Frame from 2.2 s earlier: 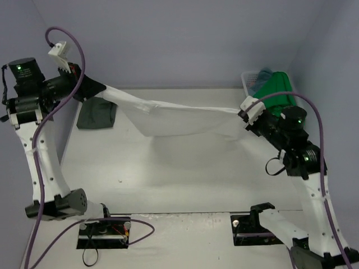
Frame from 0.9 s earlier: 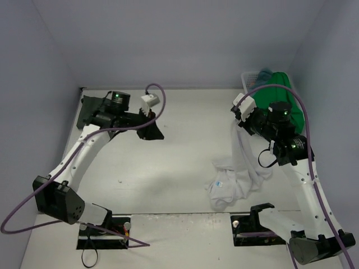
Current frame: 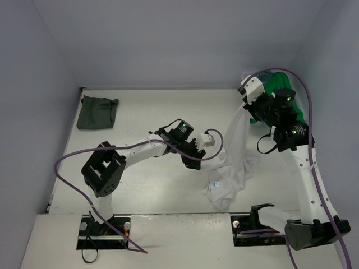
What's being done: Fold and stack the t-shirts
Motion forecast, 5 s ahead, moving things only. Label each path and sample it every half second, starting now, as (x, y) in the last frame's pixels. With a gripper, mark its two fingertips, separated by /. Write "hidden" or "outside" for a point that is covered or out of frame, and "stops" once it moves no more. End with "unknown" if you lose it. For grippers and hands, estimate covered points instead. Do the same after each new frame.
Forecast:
white t-shirt: (231, 164) (233, 163) (233, 163) (233, 163) (216, 152) (182, 133) (176, 145) (176, 154) (179, 157) (180, 102) (175, 114)
robot's left gripper: (198, 165)/(199, 168) (204, 167)/(206, 170) (206, 169)/(206, 170) (205, 166)/(205, 166) (182, 124)/(182, 124) (145, 94)/(145, 94) (109, 98)/(109, 98) (107, 107)/(107, 107) (133, 93)/(133, 93) (120, 46)/(120, 46) (92, 82)/(92, 82)
robot's right gripper: (249, 101)/(249, 101) (253, 101)/(253, 101) (254, 101)/(254, 101) (253, 103)/(253, 103) (251, 108)/(251, 108) (245, 123)/(245, 123) (253, 122)/(253, 122) (244, 123)/(244, 123) (229, 119)/(229, 119) (240, 88)/(240, 88) (255, 104)/(255, 104)

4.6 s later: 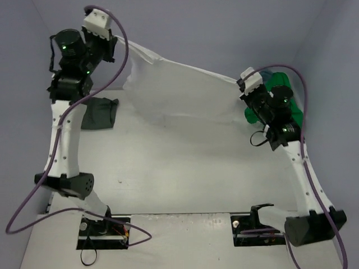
white t-shirt: (181, 91) (174, 118) (172, 156) (175, 165) (174, 143) (178, 139) (182, 137) (184, 133) stops
robot's left gripper: (114, 41)/(114, 41) (89, 88)/(89, 88) (86, 94)/(86, 94) (125, 98)/(125, 98) (133, 92)/(133, 92) (141, 88)/(141, 88) (145, 91)/(145, 91) (148, 92)/(148, 92) (144, 86)/(146, 88) (140, 82)/(149, 90) (132, 85)/(143, 93)
robot's right gripper: (244, 85)/(244, 85) (255, 108)/(255, 108) (252, 115)/(252, 115) (229, 129)/(229, 129) (223, 123)/(223, 123) (228, 111)/(228, 111) (224, 105)/(226, 103) (225, 101)/(228, 99) (227, 99)/(231, 97) (227, 99)/(230, 97) (222, 107)/(226, 104)

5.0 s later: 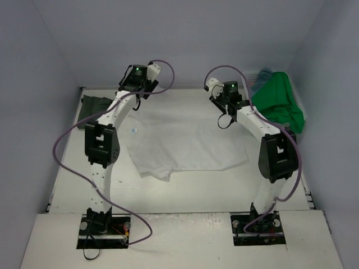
white t-shirt: (184, 133) (184, 133) (184, 133) (184, 133) (184, 133) (184, 133) (184, 133) (184, 131) (184, 128) (184, 124) (184, 123)
robot's left gripper: (133, 84)/(144, 92) (129, 126)/(140, 137) (131, 149)/(140, 162) (130, 148)/(139, 161) (133, 151)/(141, 164) (150, 164)/(154, 179) (154, 165)/(158, 180) (156, 175)/(156, 175) (152, 164)/(152, 164) (149, 151)/(149, 151) (150, 139)/(150, 139)
robot's right gripper: (222, 105)/(226, 101) (233, 153)/(235, 149) (240, 169)/(241, 162) (239, 169)/(240, 160) (238, 165)/(238, 165) (238, 164)/(238, 164) (238, 164)/(238, 164) (238, 164)/(238, 164) (240, 160)/(240, 160) (237, 144)/(237, 144) (236, 137)/(236, 137)

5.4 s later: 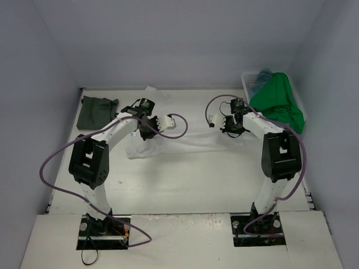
white t-shirt: (185, 122) (185, 120) (186, 119) (186, 118) (186, 118) (186, 118) (186, 118) (187, 120) (187, 126) (187, 135) (188, 141)
robot's left gripper: (151, 138)/(151, 138) (152, 127)/(152, 127) (152, 128)/(153, 131) (150, 130)/(152, 133) (146, 125)/(150, 133) (142, 115)/(150, 125) (144, 125)/(151, 135) (144, 134)/(150, 143) (138, 135)/(145, 144) (132, 139)/(138, 148) (121, 148)/(127, 157)
robot's right gripper: (234, 131)/(234, 131) (233, 127)/(233, 127) (232, 124)/(232, 124) (237, 115)/(238, 113) (238, 109)/(238, 108) (227, 122)/(227, 122) (225, 129)/(225, 129) (226, 131)/(226, 131) (222, 150)/(222, 150) (218, 161)/(218, 161) (222, 167)/(222, 166)

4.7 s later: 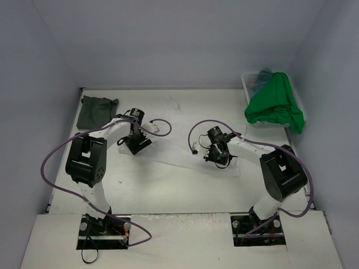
robot's left gripper: (128, 145)/(134, 154) (120, 144)/(126, 153) (129, 121)/(137, 128) (136, 118)/(144, 124) (137, 119)/(145, 125) (138, 120)/(145, 127) (137, 124)/(145, 131) (137, 124)/(145, 131) (138, 124)/(145, 131) (150, 123)/(150, 123) (155, 127)/(155, 127)
robot's right gripper: (220, 163)/(220, 163) (221, 168)/(223, 162) (226, 135)/(232, 127) (241, 136)/(248, 130) (240, 136)/(247, 130) (231, 138)/(236, 130) (225, 139)/(229, 131) (230, 136)/(235, 128) (232, 130)/(236, 122) (233, 129)/(233, 129) (233, 131)/(233, 131)

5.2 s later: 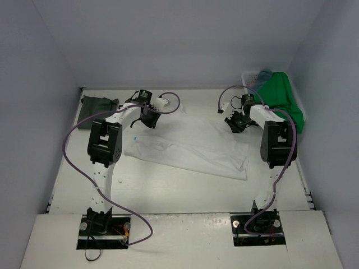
white t-shirt: (189, 140) (184, 145) (178, 151) (177, 152) (179, 150) stops
robot's left gripper: (154, 128)/(154, 128) (142, 141)/(142, 141) (138, 135)/(142, 138) (138, 127)/(144, 132) (138, 127)/(144, 132) (142, 112)/(148, 117) (148, 105)/(155, 110) (149, 107)/(155, 112) (154, 112)/(155, 114) (153, 113)/(153, 113) (148, 116)/(148, 116)

